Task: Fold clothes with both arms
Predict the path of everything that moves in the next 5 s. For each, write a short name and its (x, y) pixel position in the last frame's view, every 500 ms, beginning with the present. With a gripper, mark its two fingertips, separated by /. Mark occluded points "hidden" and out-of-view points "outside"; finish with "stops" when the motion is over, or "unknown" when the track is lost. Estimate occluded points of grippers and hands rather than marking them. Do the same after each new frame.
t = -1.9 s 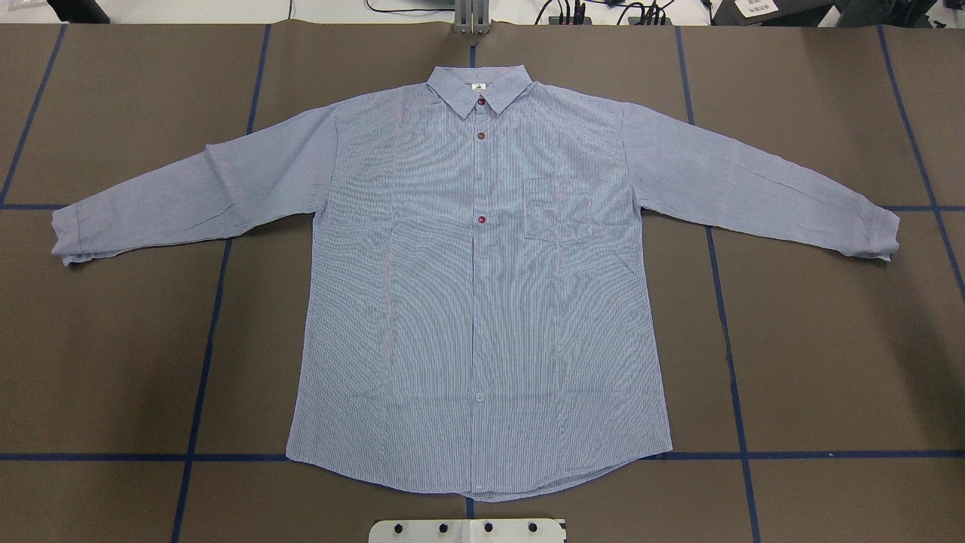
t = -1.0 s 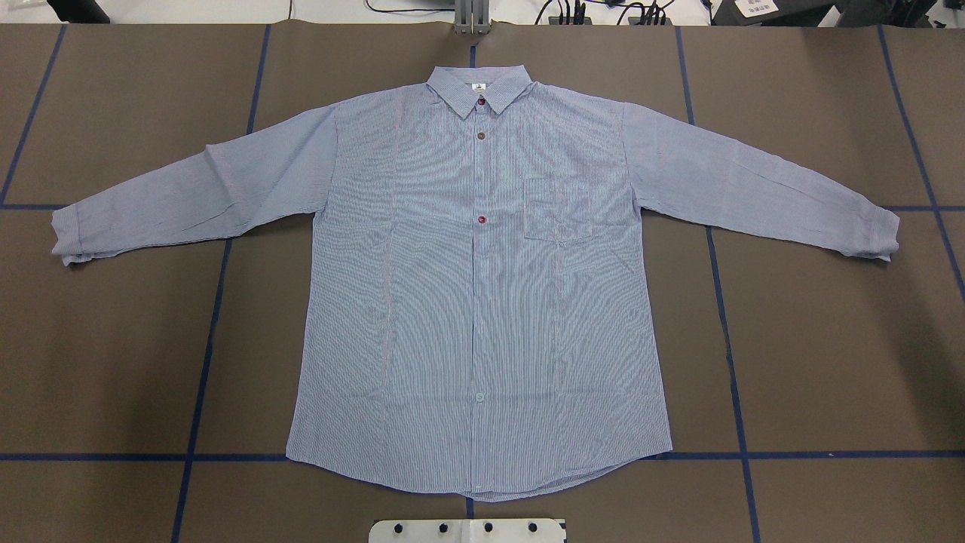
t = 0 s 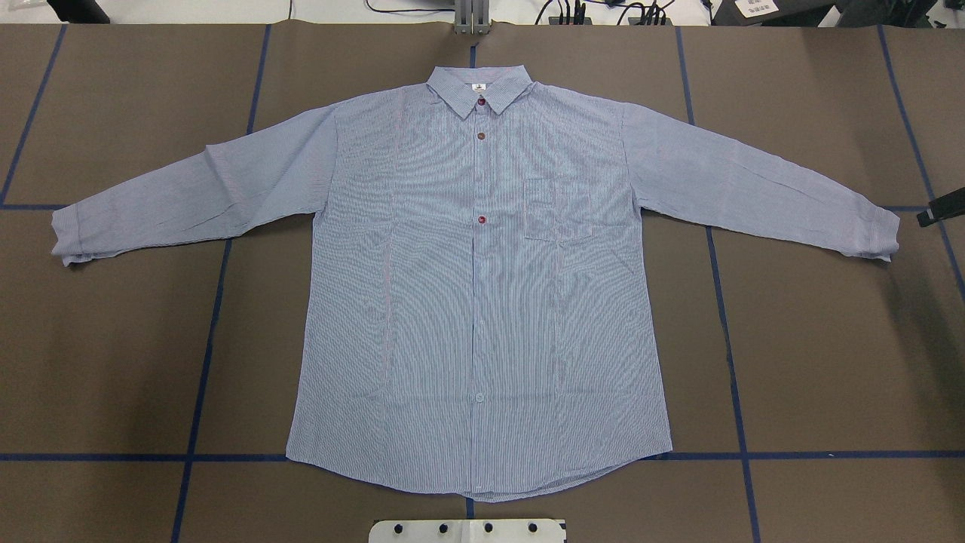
robot's right gripper: (922, 223)/outside (884, 209)/(930, 214) (861, 215)/(901, 221) (858, 215)/(897, 221) (865, 212)/(903, 219) (868, 203)/(907, 211) stops

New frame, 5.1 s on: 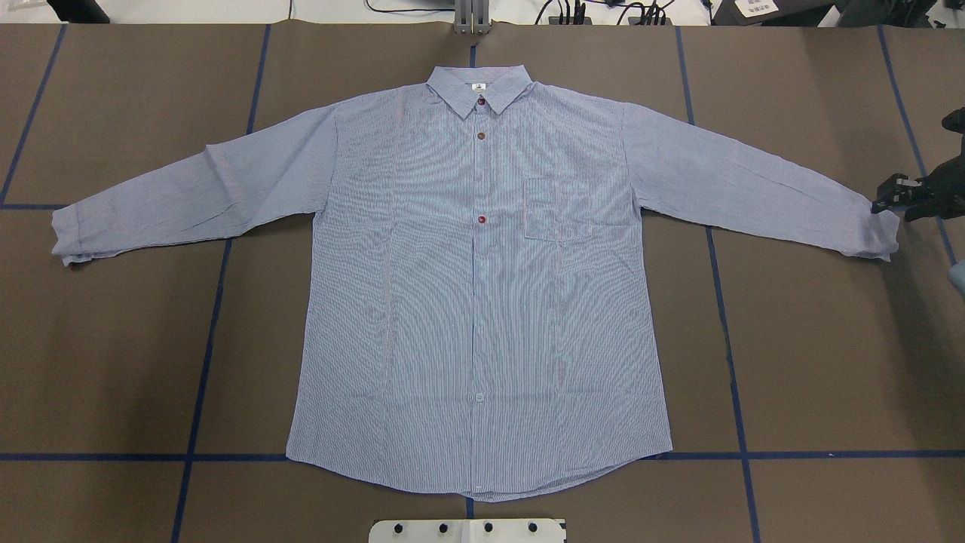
light blue striped shirt: (480, 271) (480, 272) (484, 273) (480, 274) (470, 276) (461, 278) (450, 281) stops
robot's right gripper: (873, 209)/(904, 217) (875, 212)/(898, 217) (878, 215)/(879, 216) (856, 193)/(858, 193) (801, 131)/(803, 132) (639, 116)/(641, 117) (495, 117)/(497, 117) (442, 134)/(444, 134) (412, 142)/(415, 142) (406, 141)/(408, 141) (395, 133)/(406, 136)

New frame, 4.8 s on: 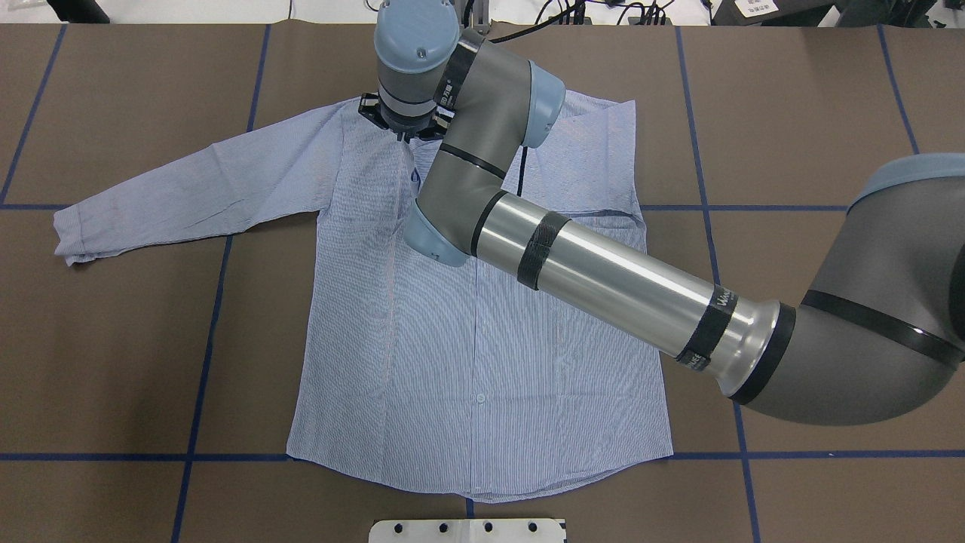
robot's left gripper: outside outside outside (1, 173)/(45, 183) (46, 189)/(90, 199) (56, 197)/(95, 206) (61, 201)/(90, 207) (50, 209)/(80, 215) (46, 217)/(72, 222) (51, 218)/(70, 222) (57, 220)/(66, 222)
robot's right gripper: (403, 137)/(405, 138) (369, 120)/(409, 133) (355, 110)/(411, 132) (380, 111)/(435, 134) (416, 108)/(469, 132) (424, 112)/(476, 136) stops

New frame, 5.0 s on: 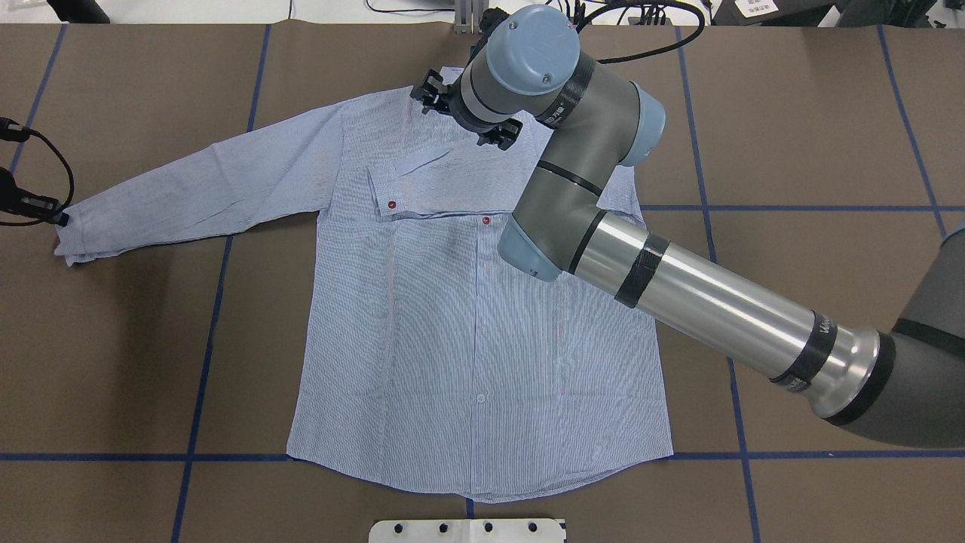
light blue striped shirt: (448, 281) (448, 281) (448, 281) (454, 282) (471, 288) (476, 290) stops
robot's left gripper: (57, 220)/(66, 222) (61, 220)/(62, 220) (85, 208)/(85, 208) (167, 147)/(167, 147) (341, 141)/(342, 141) (493, 125)/(493, 125) (547, 133)/(547, 133) (566, 141)/(566, 141) (573, 137)/(573, 137) (573, 138)/(599, 118) (528, 155)/(575, 117)
robot's right gripper: (428, 111)/(479, 139) (429, 111)/(479, 140) (451, 109)/(500, 138) (576, 109)/(625, 135) (717, 125)/(764, 144) (808, 166)/(856, 177) (824, 179)/(872, 189) (825, 180)/(873, 191) (826, 182)/(874, 192) (807, 185)/(854, 197) (701, 213)/(743, 232)

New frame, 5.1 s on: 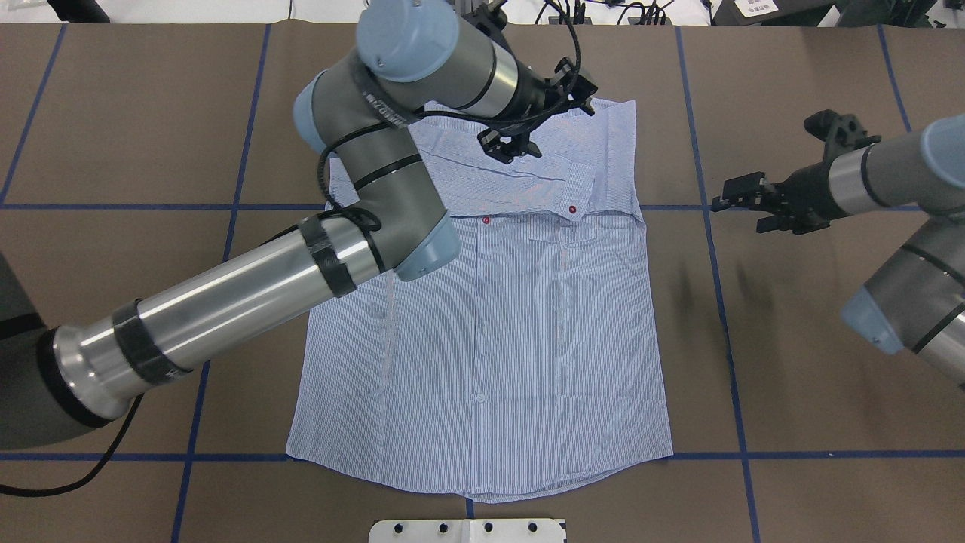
robot's left gripper: (505, 162)/(551, 125) (427, 179)/(469, 140) (356, 176)/(395, 137) (325, 173)/(362, 134) stops
robot's right gripper: (674, 226)/(715, 247) (593, 318)/(637, 346) (594, 394)/(641, 426) (619, 414)/(666, 449) (622, 425)/(671, 458) (629, 423)/(676, 454) (637, 425)/(676, 451) (643, 428)/(676, 450) (645, 431)/(677, 453) (645, 434)/(676, 456) (648, 438)/(669, 453)

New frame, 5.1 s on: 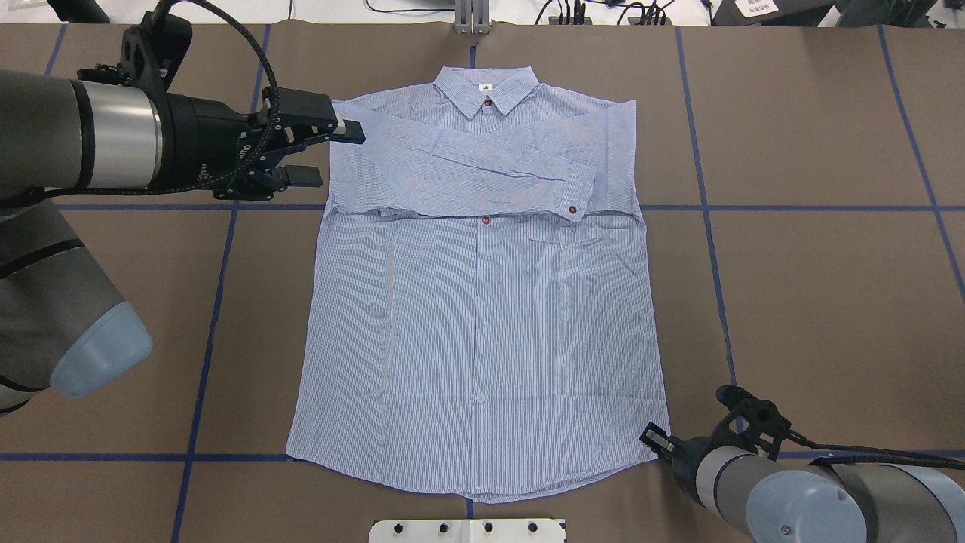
robot's left gripper: (321, 175)/(360, 136) (322, 175)/(360, 136) (309, 207)/(354, 167) (272, 335)/(328, 305) (264, 401)/(318, 379) (260, 444)/(311, 426) (272, 447)/(312, 433) (276, 449)/(310, 436) (281, 455)/(313, 442) stops
robot's right gripper: (650, 441)/(666, 451) (660, 446)/(661, 447) (659, 449)/(661, 450) (665, 459)/(666, 460) (670, 450)/(671, 451) stops

